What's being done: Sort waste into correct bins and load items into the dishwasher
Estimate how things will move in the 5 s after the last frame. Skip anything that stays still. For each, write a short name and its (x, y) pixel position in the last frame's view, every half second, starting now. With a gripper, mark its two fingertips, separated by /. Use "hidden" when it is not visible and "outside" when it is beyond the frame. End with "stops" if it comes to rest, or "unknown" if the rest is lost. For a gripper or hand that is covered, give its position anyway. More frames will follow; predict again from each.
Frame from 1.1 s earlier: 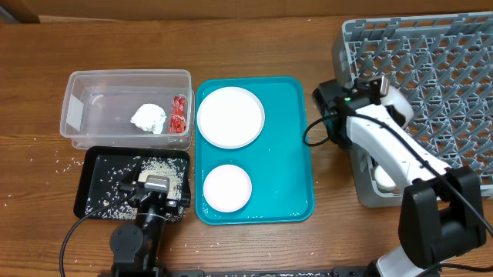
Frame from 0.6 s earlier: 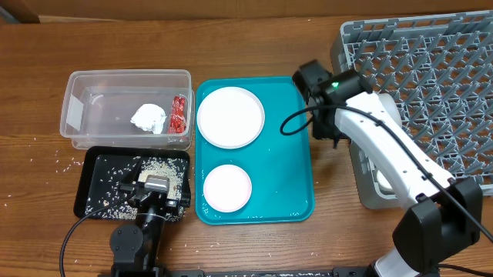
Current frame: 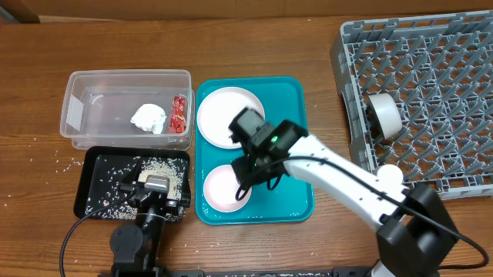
small pink bowl: (227, 188) (233, 189) hidden hidden (408, 43) (393, 55) (373, 71) (365, 75) stops
pale pink plate: (230, 117) (230, 117) (230, 117) (230, 117) (230, 117) (230, 117) (230, 117) (230, 117) (230, 117) (230, 117) (268, 100)
small white cup: (389, 178) (389, 178) hidden hidden (389, 178) hidden hidden hidden hidden hidden (398, 183)
robot's right gripper: (241, 180)/(260, 173) (256, 185)/(257, 185) (296, 113)/(296, 113) (407, 36)/(407, 36) (421, 45)/(421, 45) (394, 56)/(394, 56) (348, 66)/(372, 57) (272, 101)/(299, 94) (249, 131)/(267, 131) (257, 134)/(265, 135) (290, 125)/(290, 125)

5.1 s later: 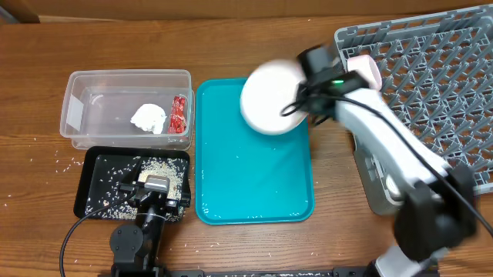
pale pink plate: (276, 97) (401, 38) (442, 64) (421, 91) stops
robot's right gripper: (310, 104)/(310, 104) (458, 46)/(459, 46) (456, 72)/(456, 72) (432, 71)/(449, 70) (393, 71)/(418, 71) (395, 99)/(455, 104) (381, 152)/(435, 150) (385, 125)/(438, 124) (356, 152)/(398, 147) (343, 160)/(381, 152) (342, 161)/(381, 153)

